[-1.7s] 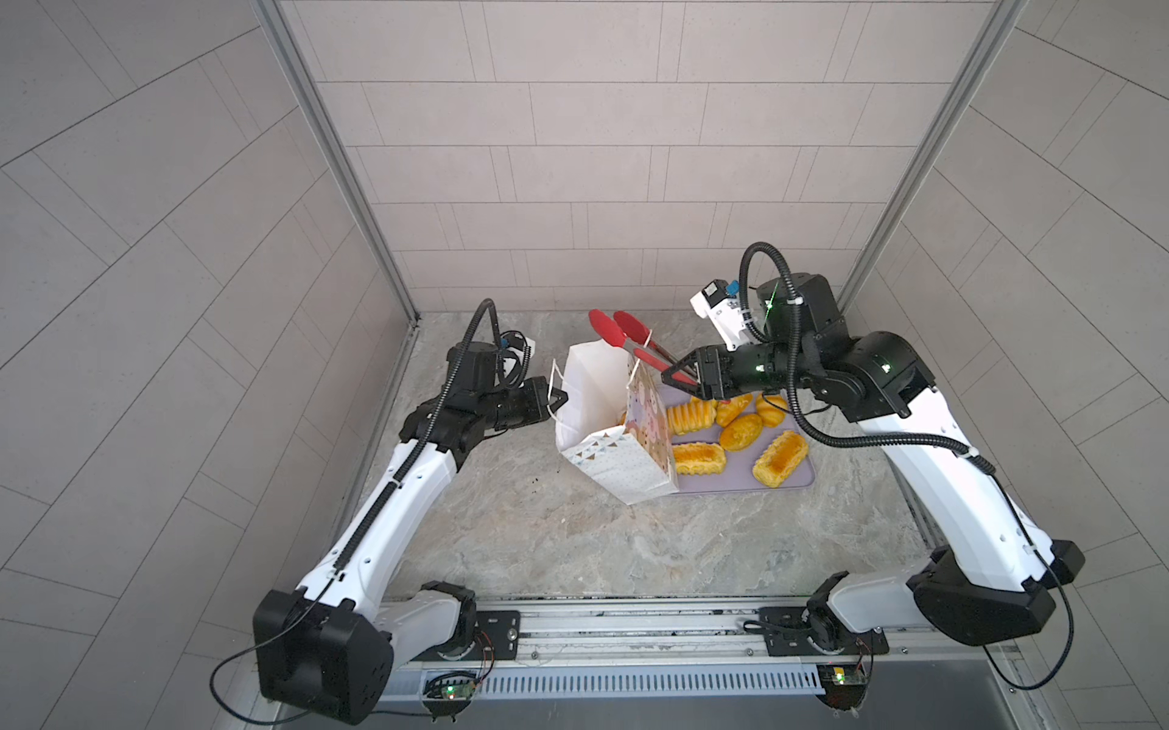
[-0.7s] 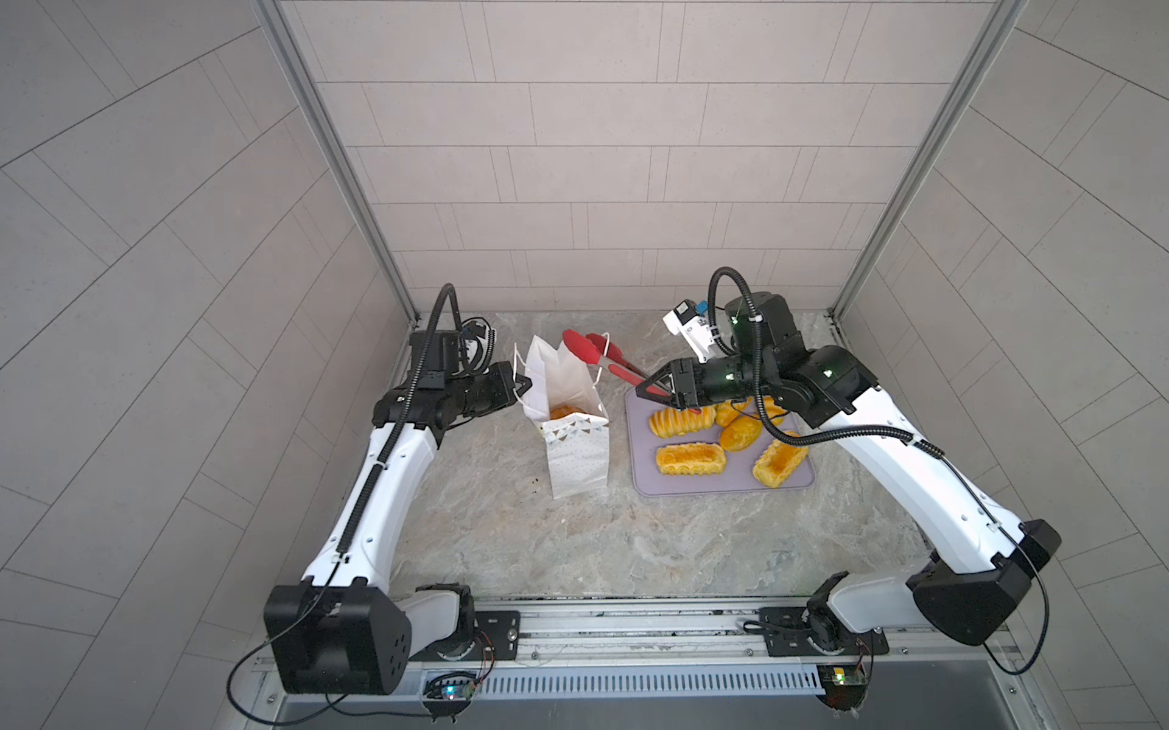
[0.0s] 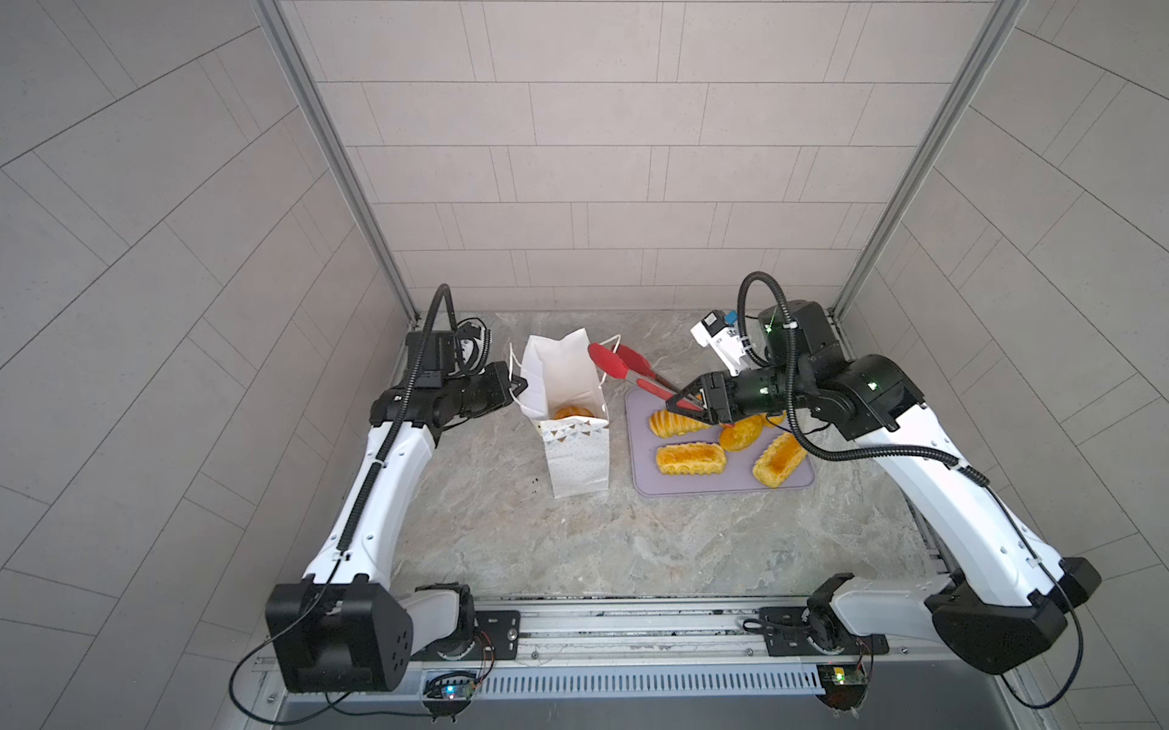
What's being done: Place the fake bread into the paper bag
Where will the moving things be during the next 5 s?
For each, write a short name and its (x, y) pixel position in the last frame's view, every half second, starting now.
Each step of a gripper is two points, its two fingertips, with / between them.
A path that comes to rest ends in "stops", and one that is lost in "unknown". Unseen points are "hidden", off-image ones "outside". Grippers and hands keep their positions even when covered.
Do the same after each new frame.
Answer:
red tongs: (645, 378) (675, 386) (694, 398) (715, 400) (759, 408) (767, 409) (759, 406) stops
left gripper: (526, 381)/(526, 387) (529, 378)/(529, 384) (520, 375)/(520, 386) (501, 382)/(501, 396) (526, 391)/(526, 407) (541, 394)/(541, 410) (536, 389)/(536, 404) stops
right gripper: (667, 403)/(681, 391) (696, 411)/(710, 399) (714, 424)/(728, 411) (730, 422)/(745, 411) (764, 428)/(779, 419) (767, 424)/(784, 417) (758, 417)/(776, 411) (753, 418)/(771, 412) stops

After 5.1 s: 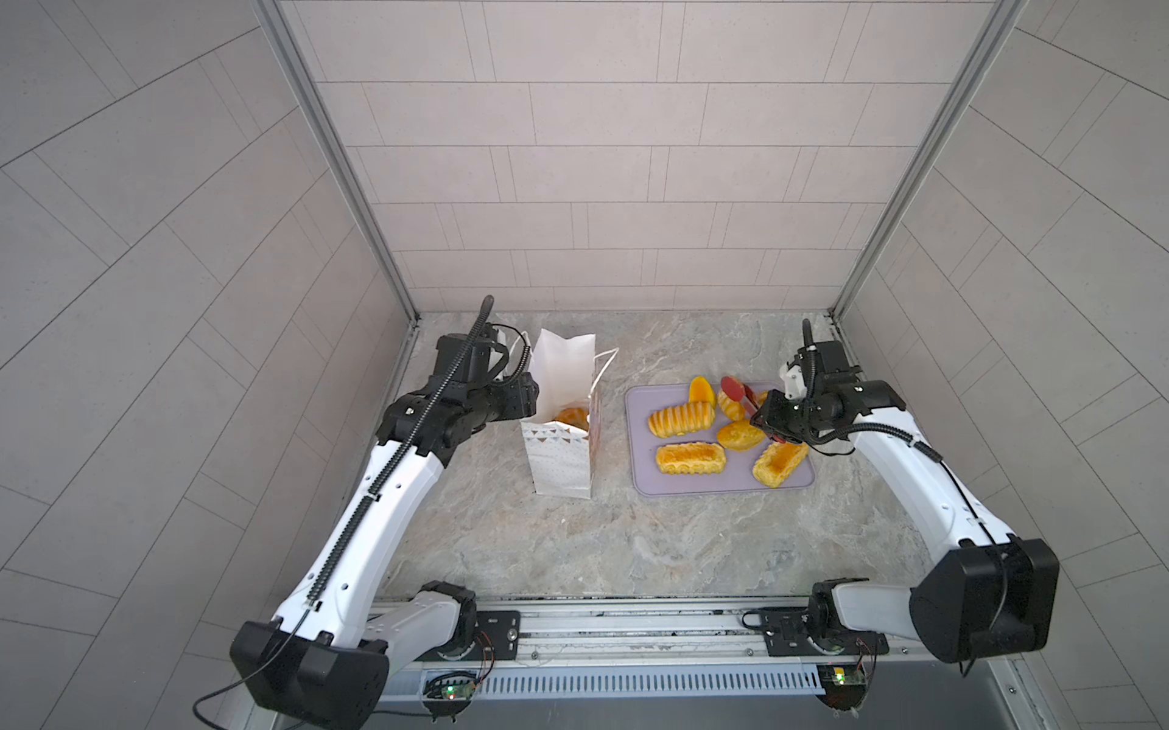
red tongs: (754, 407) (766, 374) (723, 336) (636, 331) (600, 346) (594, 357) (596, 364) (602, 357) (642, 341) (733, 352) (744, 413)
croissant: (732, 400) (744, 359) (691, 311) (598, 306) (568, 327) (567, 341) (571, 358) (557, 416) hidden hidden hidden
right gripper: (753, 420)/(767, 411) (768, 392)/(781, 383) (732, 363)/(747, 353) (656, 360)/(671, 349) (622, 376)/(636, 365) (613, 386)/(626, 375) (610, 392)/(625, 380) (615, 387)/(633, 372) (654, 375)/(672, 362) (733, 380)/(751, 371) (744, 430)/(762, 423)

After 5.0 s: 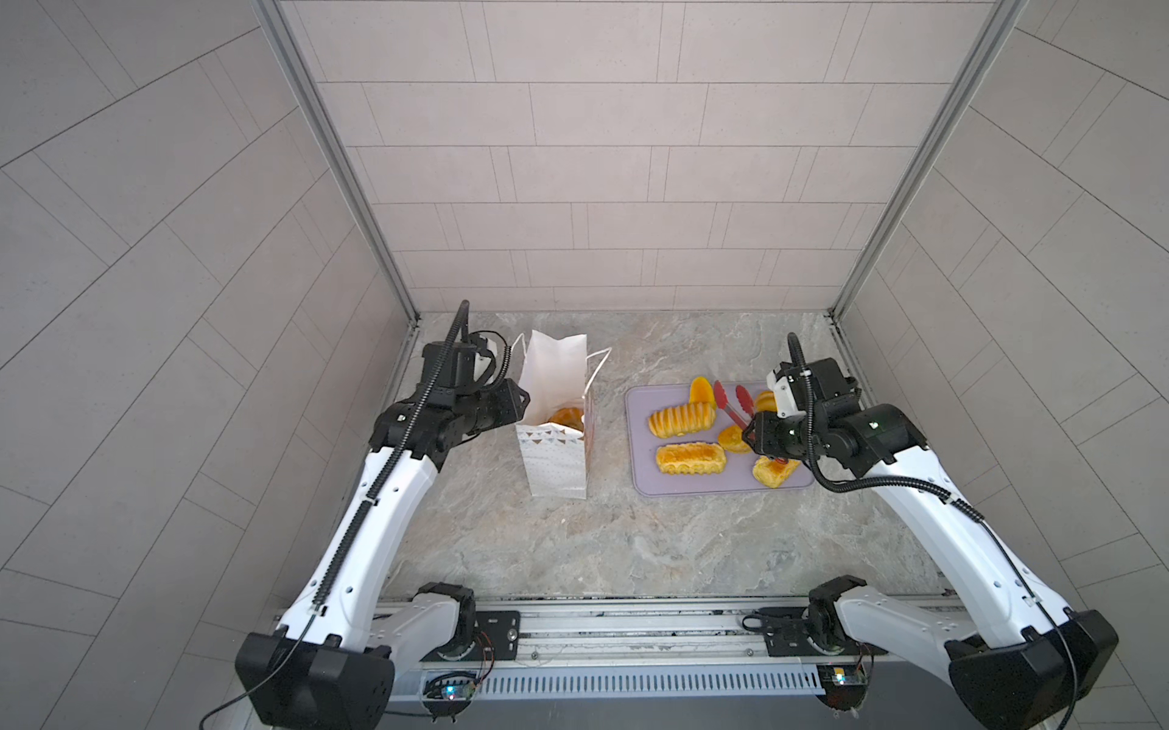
red tongs: (743, 418) (730, 426) (720, 428) (718, 429) (720, 429) (725, 415) (731, 393) (736, 364) (729, 330) (691, 316) (637, 325)
long ridged bread: (683, 418) (683, 418) (683, 418) (682, 418) (680, 418) (680, 404) (681, 381) (681, 349) (666, 311) (627, 300) (579, 319)
right gripper: (743, 434)/(762, 427) (730, 440)/(750, 432) (720, 442)/(739, 432) (717, 443)/(734, 433) (719, 443)/(735, 434) (727, 433)/(741, 424) (736, 416)/(749, 406) (744, 391)/(757, 381) (738, 358)/(750, 348) (705, 345)/(717, 334) (658, 356)/(671, 343)

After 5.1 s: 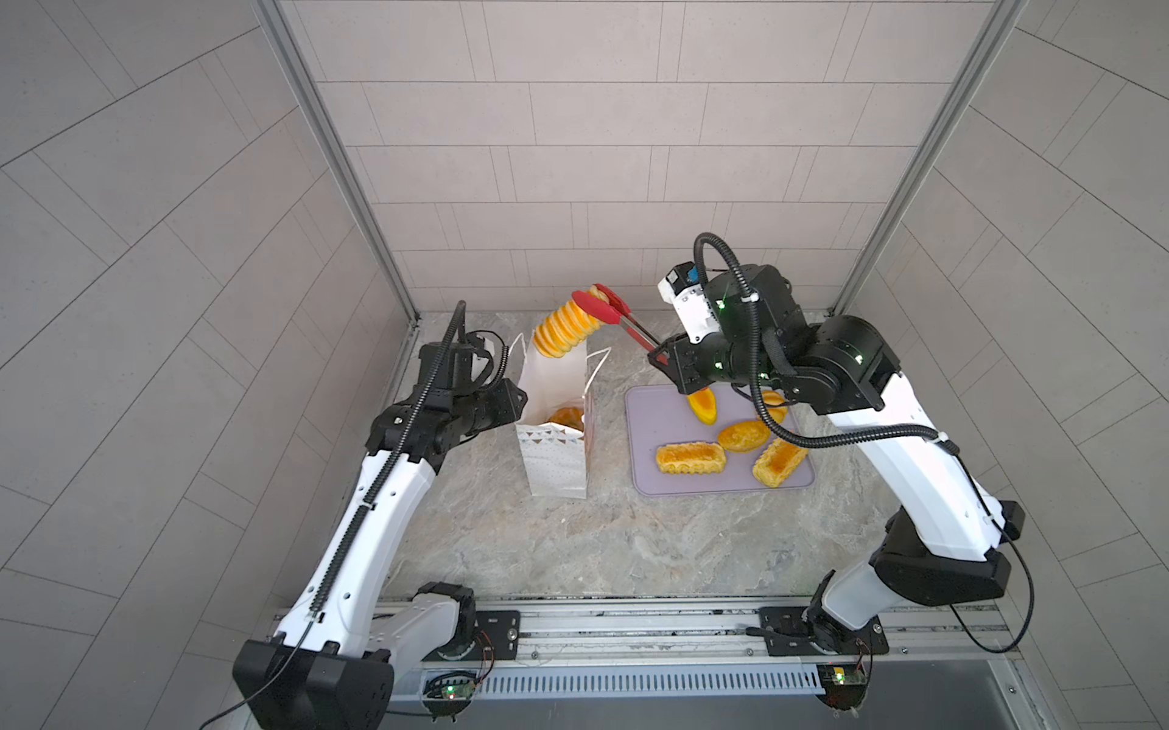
red tongs: (626, 327) (610, 350) (602, 361) (606, 354) (640, 338) (714, 338) (732, 387) (723, 401) (714, 414) stops
long ridged bread: (570, 323) (563, 356) (560, 376) (558, 412) stops
right gripper: (648, 358)/(661, 345) (636, 380)/(647, 367) (627, 390)/(641, 375) (626, 385)/(644, 369) (651, 371)/(671, 355) (716, 363)/(736, 352) (732, 401)/(751, 391) (722, 412)/(739, 401) (712, 422)/(727, 411) stops

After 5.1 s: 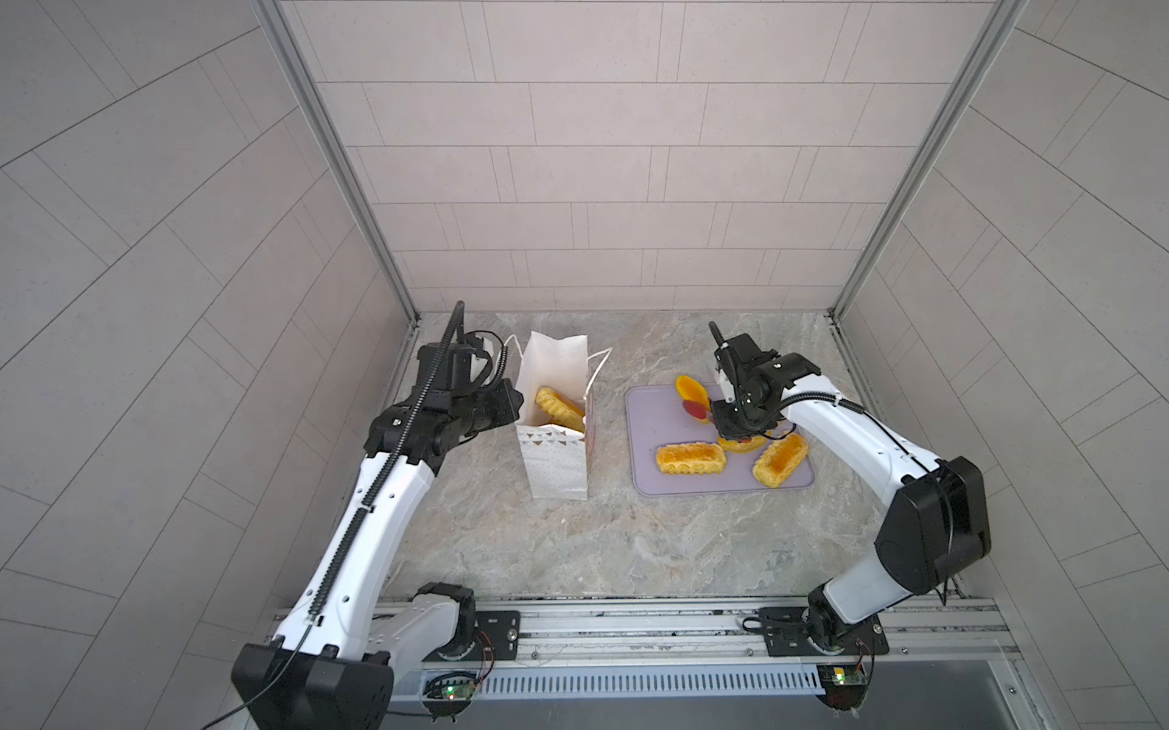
red tongs: (716, 418) (711, 394) (710, 364) (690, 342) (640, 348) (610, 367) (605, 380) (605, 383) (608, 381) (630, 362) (706, 350)
flat oval yellow bread: (692, 394) (684, 364) (681, 324) (656, 294) (594, 300) (560, 324) (559, 343) (563, 366) (559, 401) hidden hidden
right gripper: (712, 422)/(723, 412) (718, 407)/(729, 397) (722, 385)/(734, 374) (709, 370)/(722, 359) (670, 379)/(684, 367) (643, 397)/(657, 383) (634, 409)/(648, 394) (629, 415)/(646, 398) (630, 414)/(648, 396) (650, 397)/(668, 381) (711, 380)/(731, 369)

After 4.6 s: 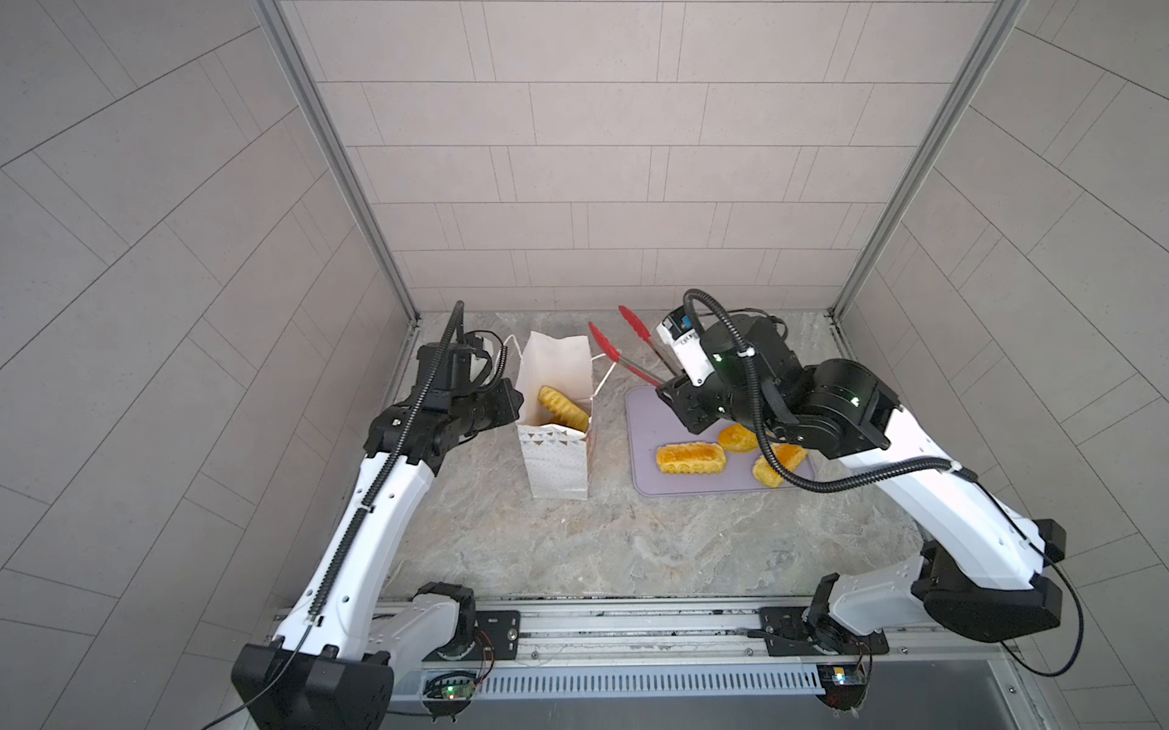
red tongs: (637, 354) (723, 349) (760, 382) (780, 401) (778, 411) (777, 412) (778, 409) (780, 403) (773, 392) (756, 368) (739, 334)
small striped bun: hidden (771, 407) (771, 407) (771, 407) (771, 407) (771, 407) (771, 404) (770, 397) (757, 384) (732, 359) (709, 319)
right gripper: (658, 391)/(676, 376) (724, 377)/(744, 367) (755, 399)/(776, 391) (774, 411)/(793, 404) (772, 416)/(788, 409) (770, 417)/(785, 410) (771, 415)/(784, 407) (774, 408)/(786, 399) (770, 399)/(783, 390) (757, 385)/(770, 376) (743, 359)/(758, 350)

